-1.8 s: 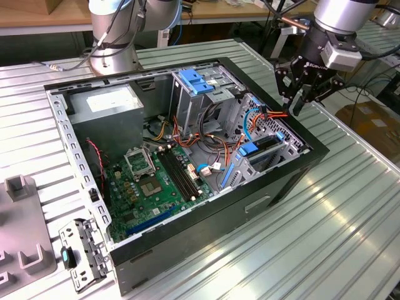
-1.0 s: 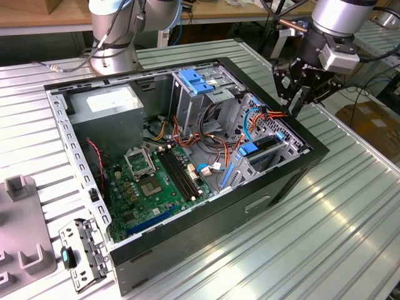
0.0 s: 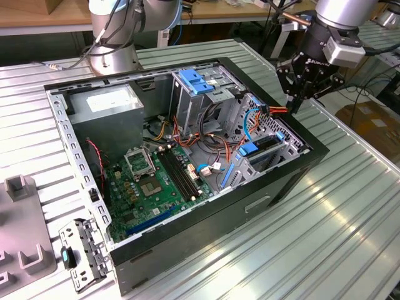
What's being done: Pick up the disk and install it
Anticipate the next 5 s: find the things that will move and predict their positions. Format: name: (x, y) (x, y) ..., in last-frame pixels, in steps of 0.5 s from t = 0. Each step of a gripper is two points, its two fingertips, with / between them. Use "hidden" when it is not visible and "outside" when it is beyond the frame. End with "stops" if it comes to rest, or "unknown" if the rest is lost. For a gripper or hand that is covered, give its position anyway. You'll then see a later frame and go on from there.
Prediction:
gripper: (290, 107)/(293, 108) (288, 108)/(291, 109) (286, 109)/(289, 109) (286, 110)/(289, 110) (285, 110)/(288, 111) (284, 111)/(287, 112) (283, 111)/(286, 113) (282, 112)/(285, 113) stops

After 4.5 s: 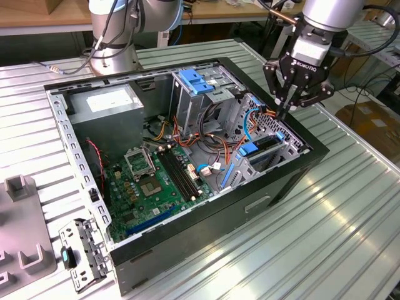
gripper: (280, 113)/(283, 115) (280, 113)/(283, 115) (280, 114)/(283, 116) (279, 114)/(282, 116) (279, 115)/(282, 117) (278, 115)/(281, 117) (275, 117)/(278, 118) (274, 117)/(276, 119) stops

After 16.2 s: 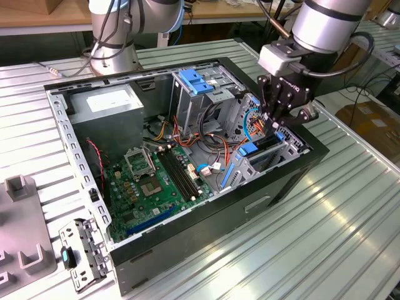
gripper: (269, 131)/(269, 131) (273, 124)/(273, 124) (275, 121)/(275, 121) (273, 122)/(274, 122) (275, 119)/(275, 119) (275, 116)/(275, 116) (271, 109)/(271, 109) (266, 103)/(267, 104) (262, 101)/(265, 103) (261, 103)/(264, 105) (264, 106)/(269, 109)

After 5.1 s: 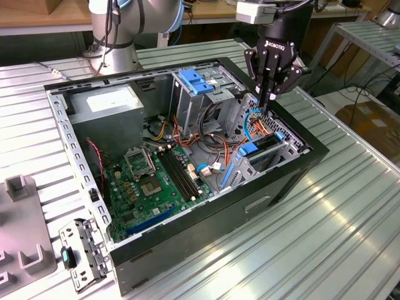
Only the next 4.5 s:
gripper: (263, 106)/(269, 109) (262, 108)/(267, 111) (260, 112)/(266, 115) (262, 115)/(264, 116) (262, 116)/(264, 118) (264, 119)/(266, 121) (263, 119)/(270, 124) (263, 120)/(270, 124) (266, 123)/(268, 124) (266, 125)/(268, 127)

